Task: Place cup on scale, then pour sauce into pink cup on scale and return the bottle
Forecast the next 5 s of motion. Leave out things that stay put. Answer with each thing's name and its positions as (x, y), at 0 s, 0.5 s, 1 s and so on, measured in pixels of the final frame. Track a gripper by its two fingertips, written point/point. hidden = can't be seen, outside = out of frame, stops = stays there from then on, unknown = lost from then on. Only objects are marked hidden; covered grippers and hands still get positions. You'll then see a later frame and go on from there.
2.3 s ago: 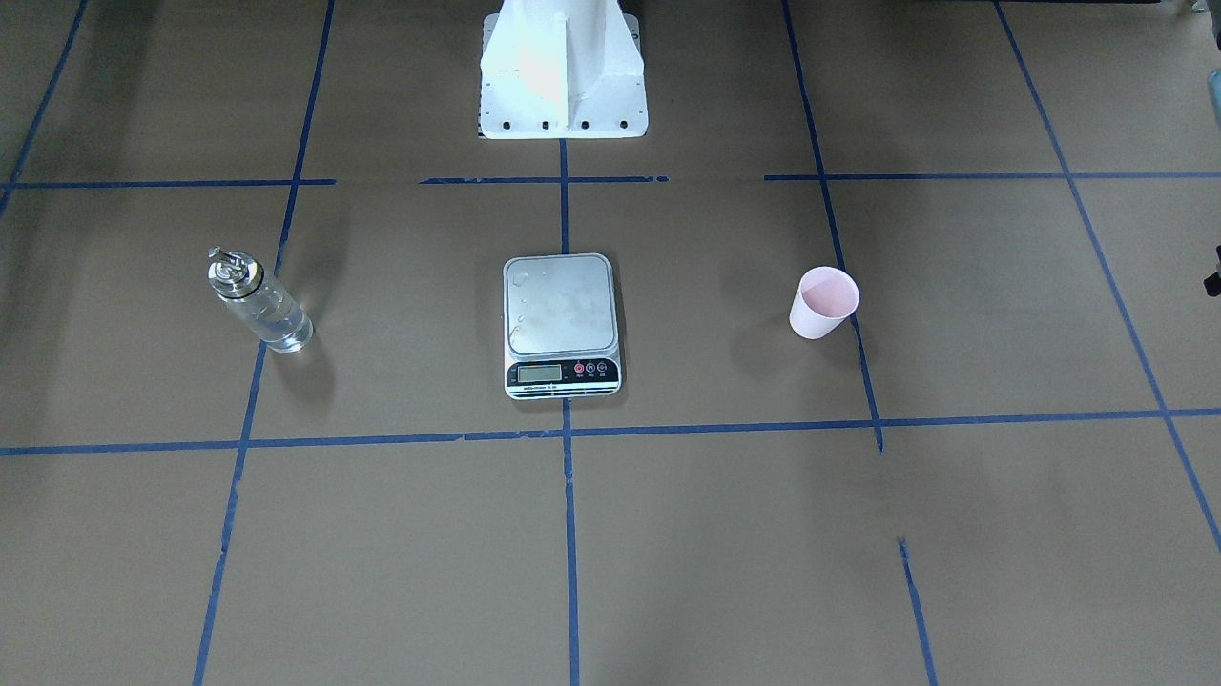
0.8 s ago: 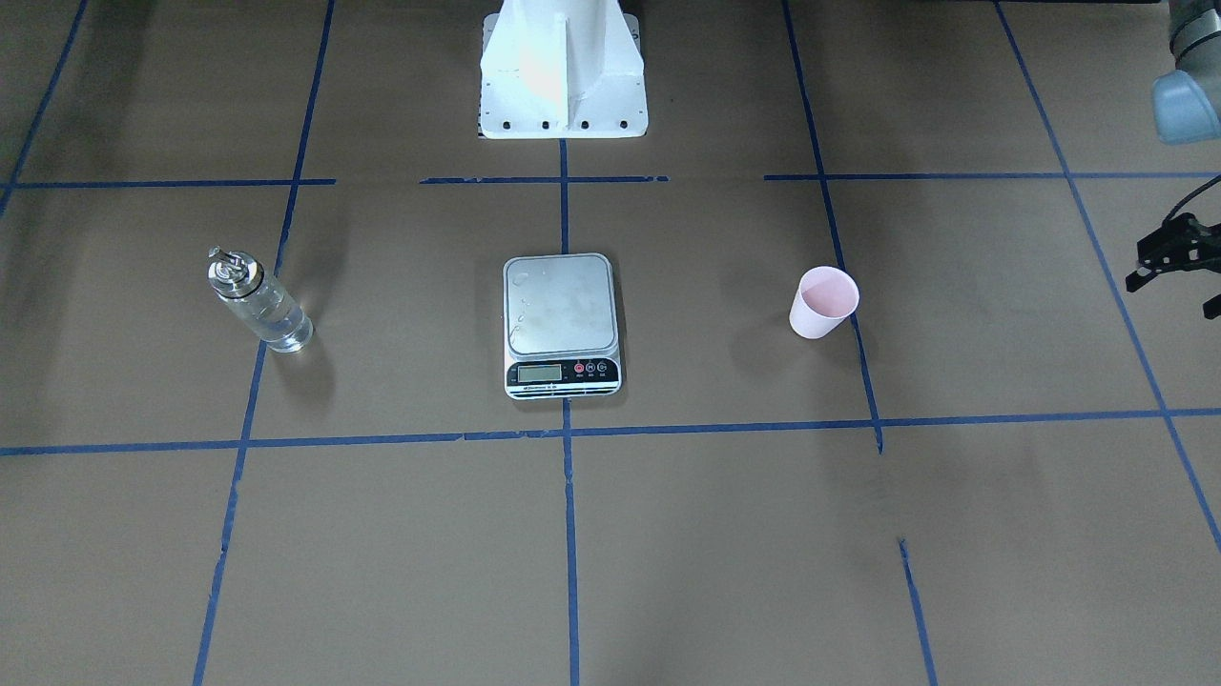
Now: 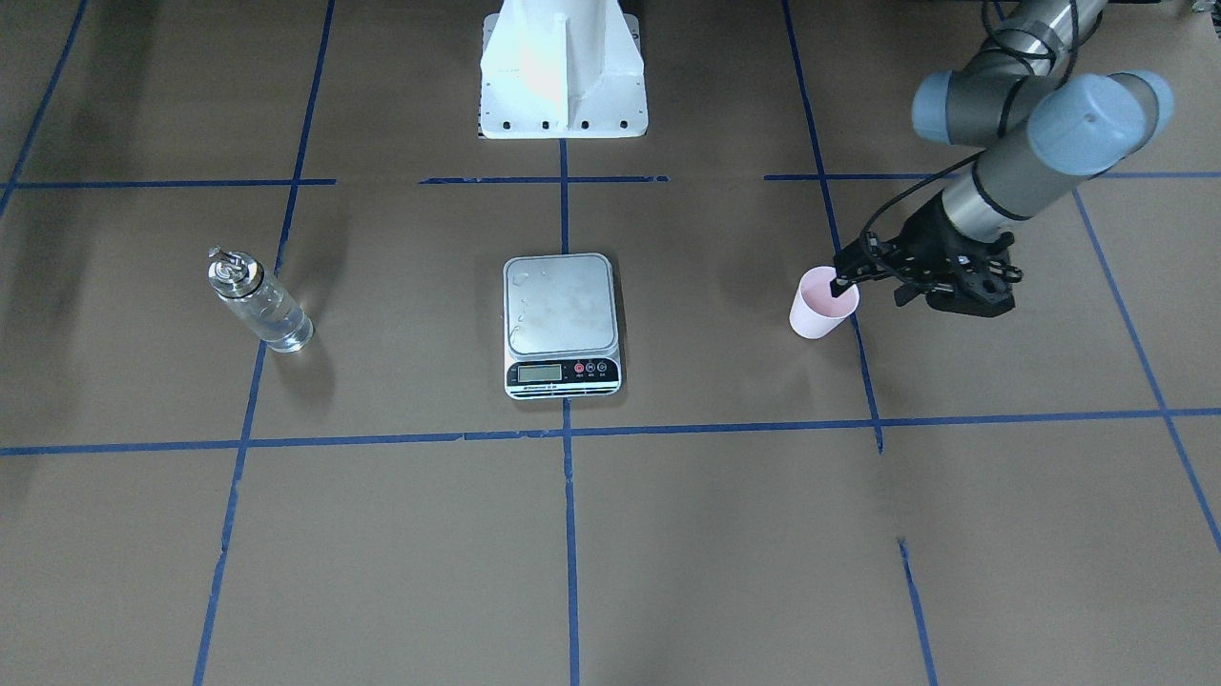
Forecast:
pink cup: (822, 303) (822, 303) (818, 300) (810, 294) (758, 282) (675, 277) (589, 283) (566, 285) stops
robot's left gripper: (901, 300)/(841, 291) (873, 292)/(816, 285) (874, 292)/(821, 287) (846, 294)/(837, 293) (810, 280)/(808, 280) (681, 261)/(679, 261) (609, 273)/(607, 273) (599, 274)/(596, 274) (598, 268)/(585, 268) (638, 243)/(597, 239) (715, 273)/(673, 270)
robot's right gripper: outside outside outside outside outside outside outside outside outside (13, 343)/outside (142, 296)/(84, 331)

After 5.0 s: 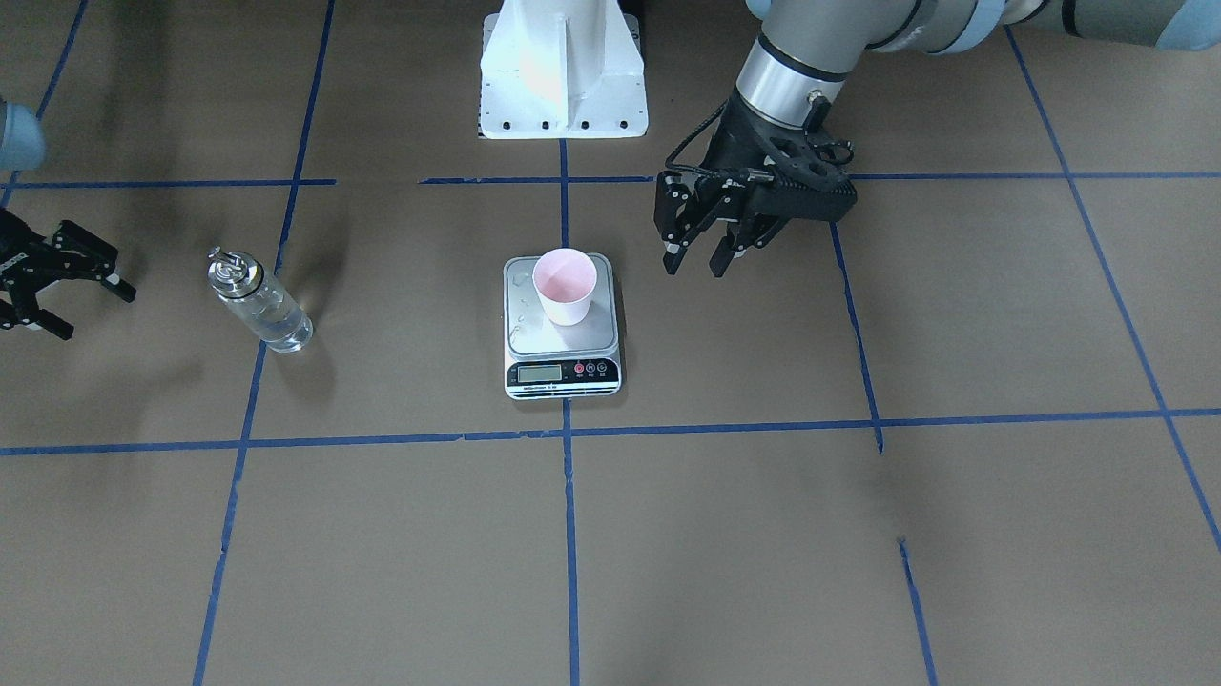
robot's left gripper: (713, 272)/(670, 269) (723, 274)/(680, 271) (733, 271)/(690, 268) (881, 279)/(836, 274) (1034, 287)/(978, 279) (1120, 298)/(1055, 289) stops
robot's right gripper: (134, 299)/(76, 334) (227, 261)/(171, 295) (271, 250)/(209, 275) (285, 257)/(218, 275) (296, 270)/(227, 285) (290, 280)/(221, 290) (299, 290)/(231, 298) (312, 310)/(244, 316) (305, 312)/(235, 316) (306, 314)/(236, 318) (298, 321)/(229, 324)

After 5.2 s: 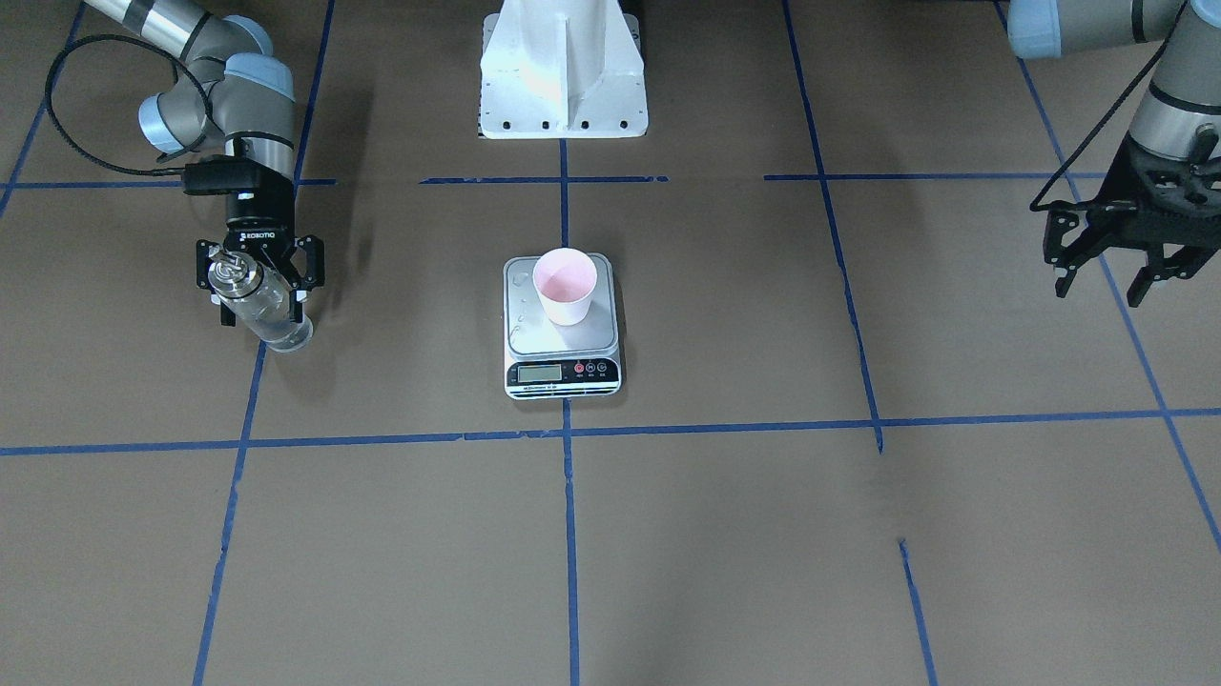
clear glass bottle with metal spout: (261, 303) (269, 296) (296, 286) (347, 273) (411, 262) (431, 265) (430, 274) stops
robot's right gripper: (295, 324)/(228, 326) (290, 327)/(238, 329) (328, 319)/(273, 321) (376, 300)/(320, 302) (441, 285)/(388, 286) (454, 300)/(407, 290) (437, 305)/(401, 294) (426, 313)/(401, 300) (422, 318)/(408, 304) (424, 315)/(416, 299) (423, 311)/(421, 293)

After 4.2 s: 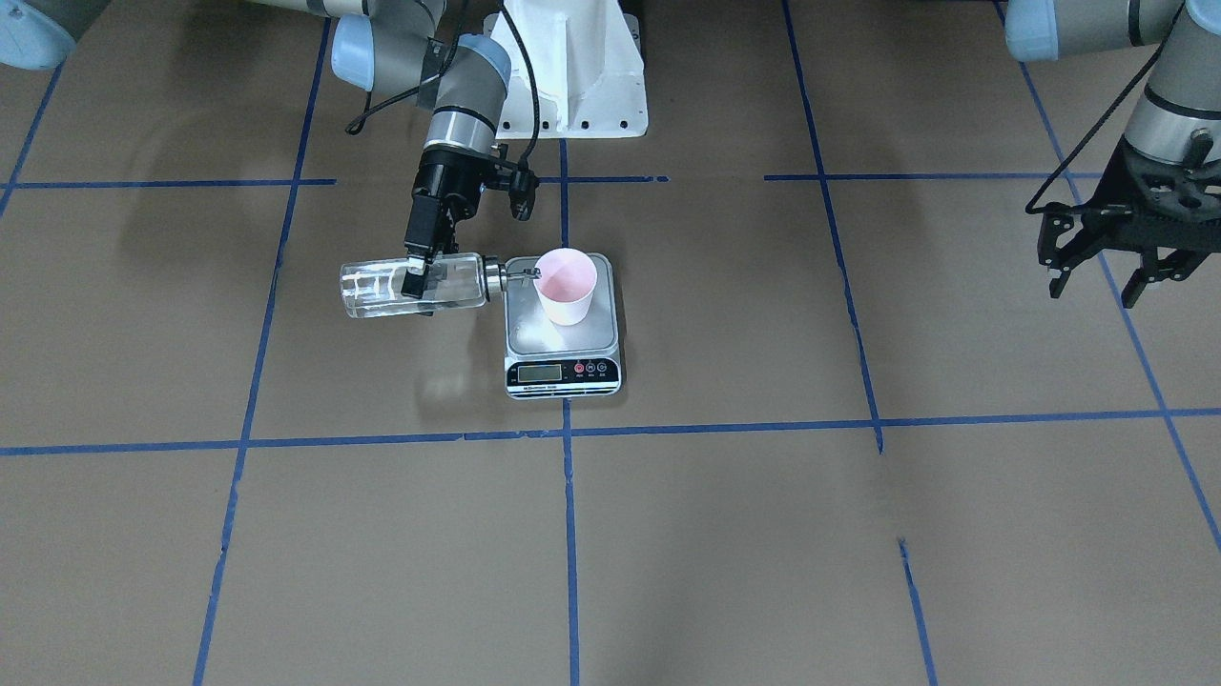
clear glass bottle with metal spout: (427, 284) (430, 279) (432, 274) (435, 270) (433, 269) (432, 268) (435, 264) (431, 259) (364, 268) (296, 278) (275, 293)
robot's right gripper: (421, 317)/(411, 302) (425, 313)/(420, 295) (422, 309)/(425, 289) (423, 305)/(428, 284) (430, 299)/(427, 276) (430, 301)/(409, 280) (447, 301)/(403, 285) (467, 291)/(412, 287) (388, 298)/(334, 300) (326, 308)/(274, 311) (293, 326)/(242, 326)

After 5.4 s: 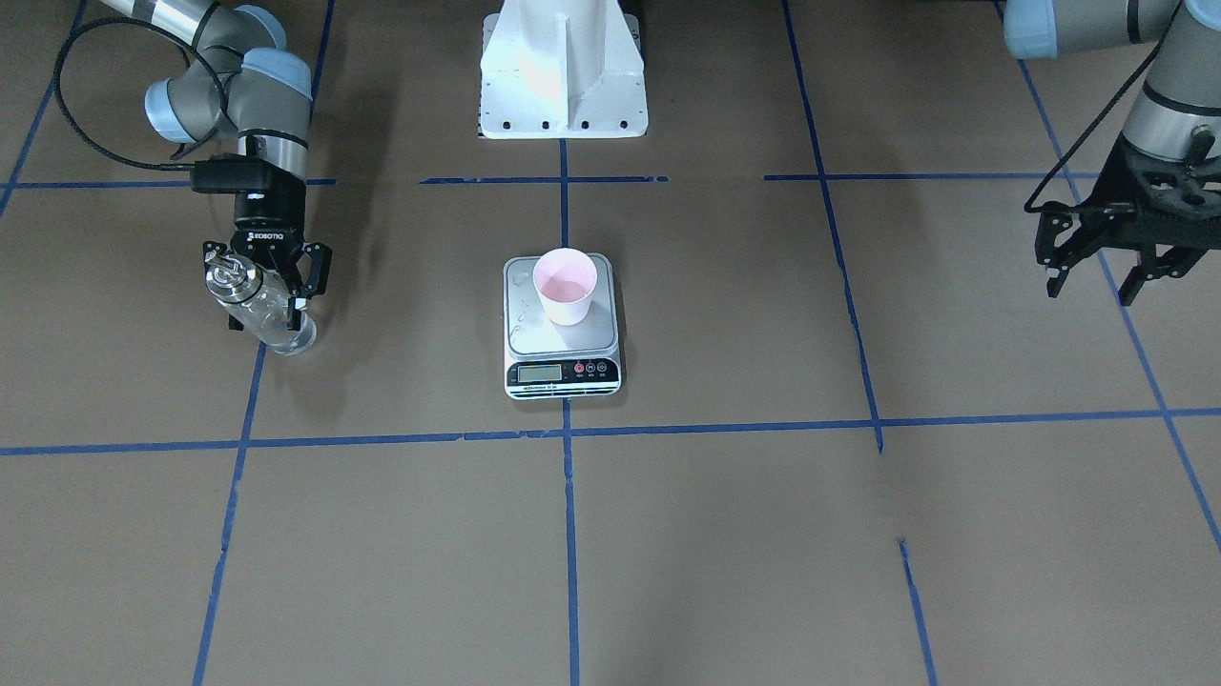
robot's right gripper: (289, 334)/(239, 333) (286, 339)/(235, 338) (287, 339)/(232, 337) (294, 335)/(223, 332) (298, 326)/(229, 325) (311, 309)/(243, 312) (297, 289)/(232, 295) (270, 283)/(205, 290) (231, 280)/(165, 290) (176, 322)/(111, 331) (71, 364)/(3, 373)

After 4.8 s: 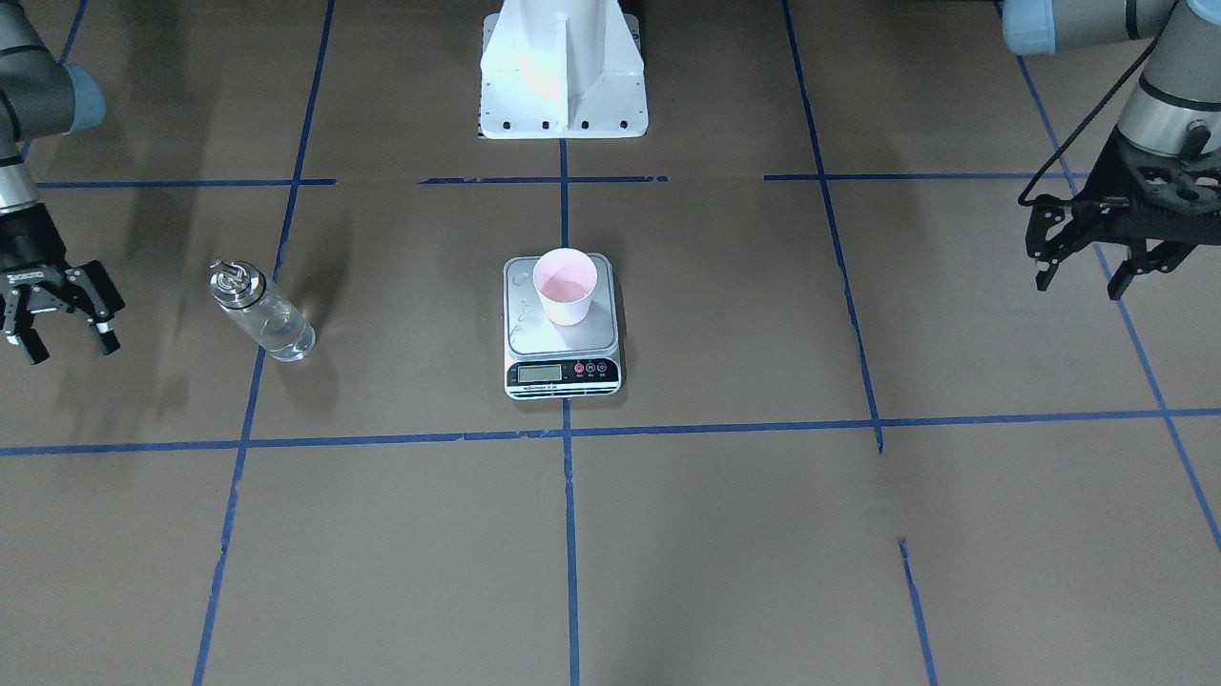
robot's left gripper: (1110, 295)/(1042, 286) (1089, 294)/(1026, 283) (1083, 295)/(1022, 284) (1096, 293)/(1038, 277) outside/(1169, 293) outside outside outside outside outside/(1219, 286) outside
robot's right gripper: (117, 353)/(51, 361) outside outside outside outside outside outside outside outside stops

